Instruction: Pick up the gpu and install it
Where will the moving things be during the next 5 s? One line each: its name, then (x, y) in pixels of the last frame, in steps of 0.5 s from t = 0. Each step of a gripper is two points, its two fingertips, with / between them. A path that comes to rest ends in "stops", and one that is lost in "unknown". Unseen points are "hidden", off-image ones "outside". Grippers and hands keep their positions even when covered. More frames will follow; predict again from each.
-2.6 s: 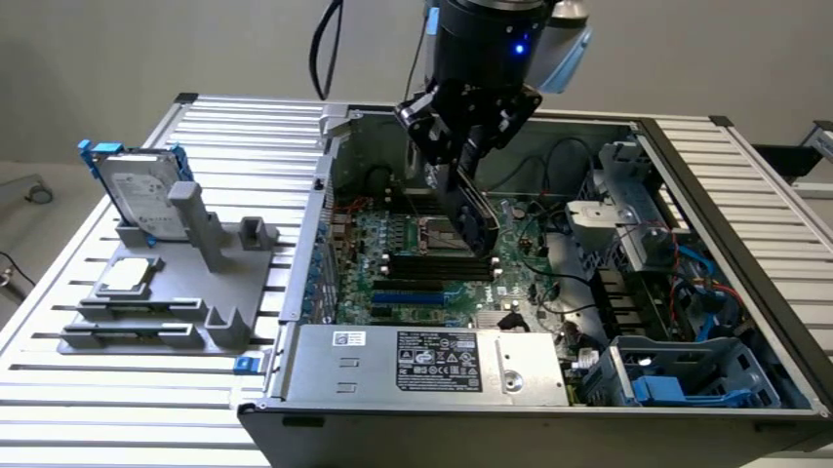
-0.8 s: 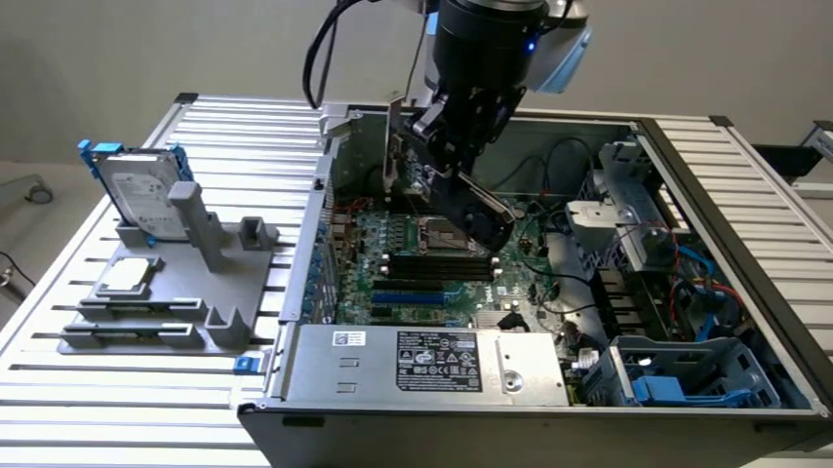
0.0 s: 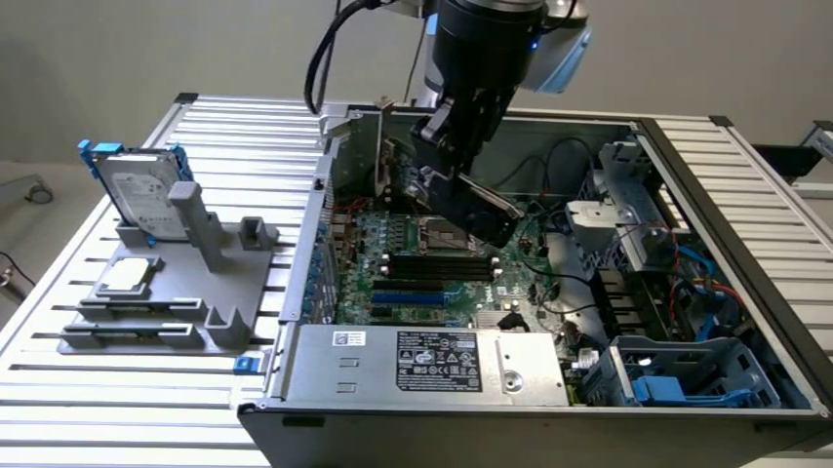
graphics card with black cooler: (450, 198) (450, 198) (450, 199) (451, 201) (452, 202) (452, 206) (451, 210) (449, 214) (444, 219) (438, 225) (433, 231)
gripper: (453, 181)/(444, 189) (452, 181)/(444, 190) (452, 184)/(446, 193) (452, 186)/(448, 196) (454, 188)/(451, 199) (454, 191)/(453, 202) (453, 195)/(453, 206) (452, 200)/(453, 211) (451, 206)/(452, 218) (444, 212)/(445, 224) (433, 218)/(434, 230)

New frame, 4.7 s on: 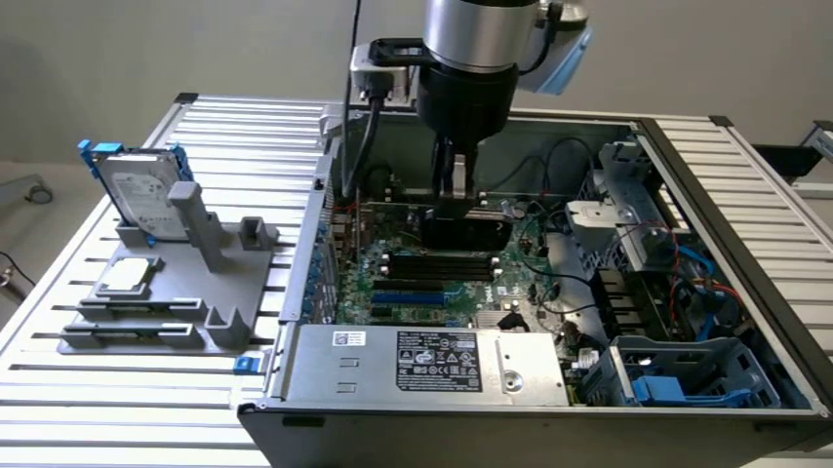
graphics card with black cooler: (436, 227) (430, 234) (425, 241) (421, 248) (418, 255) (416, 261) (413, 266) (411, 270) stops
gripper: (439, 215)/(440, 226) (431, 221)/(431, 233) (429, 229)/(430, 241) (426, 237)/(427, 249) (424, 244)/(424, 255) (421, 249)/(421, 261) (419, 254)/(419, 266) (417, 260)/(417, 271) stops

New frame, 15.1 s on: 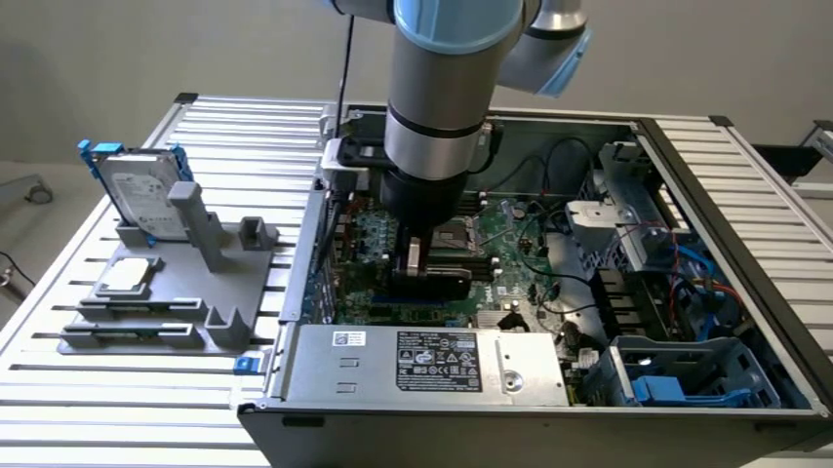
gripper: (405, 269)/(405, 284) (405, 263)/(404, 285) (404, 256)/(403, 278) (403, 248)/(402, 269) (403, 248)/(402, 263) (403, 254)/(403, 256) stops

